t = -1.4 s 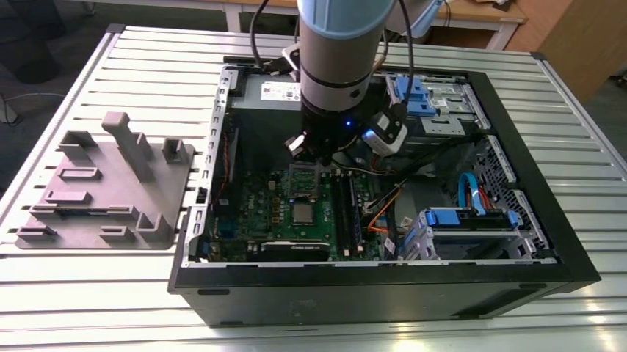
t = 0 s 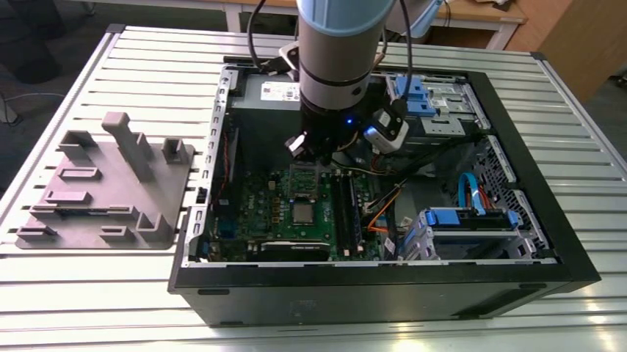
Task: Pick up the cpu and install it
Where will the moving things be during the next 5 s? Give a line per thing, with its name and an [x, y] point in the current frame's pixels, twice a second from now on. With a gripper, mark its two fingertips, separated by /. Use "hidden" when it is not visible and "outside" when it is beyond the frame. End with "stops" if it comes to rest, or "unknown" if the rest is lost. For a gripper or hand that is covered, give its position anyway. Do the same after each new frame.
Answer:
metal CPU socket load plate: [304, 181] [304, 181] [304, 181] [304, 181] [304, 181] [304, 181] [304, 182] [304, 184] [303, 186] [303, 191] [303, 201]
gripper: [326, 167]/[326, 167] [326, 167]/[326, 168] [326, 167]/[326, 167] [326, 167]/[326, 167] [326, 167]/[326, 167] [326, 169]/[326, 169] [326, 172]/[326, 172] [326, 174]/[326, 174] [327, 178]/[327, 178] [327, 182]/[327, 182] [328, 185]/[327, 186]

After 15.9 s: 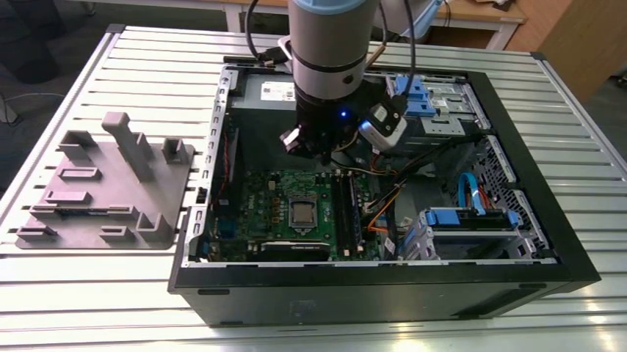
gripper: [326, 166]/[326, 166] [326, 166]/[325, 166] [325, 165]/[325, 165] [325, 166]/[325, 166] [325, 167]/[325, 167] [325, 171]/[325, 171] [326, 178]/[326, 178] [327, 184]/[327, 185] [327, 189]/[327, 189] [328, 192]/[328, 192] [328, 196]/[328, 196]

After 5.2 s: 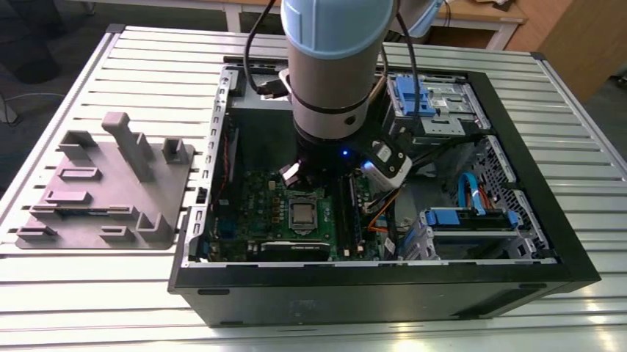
gripper: [328, 198]/[328, 198] [328, 199]/[328, 199] [328, 199]/[328, 199] [327, 201]/[327, 201] [326, 205]/[326, 206] [326, 209]/[326, 209] [326, 209]/[326, 210] [326, 211]/[326, 211] stops

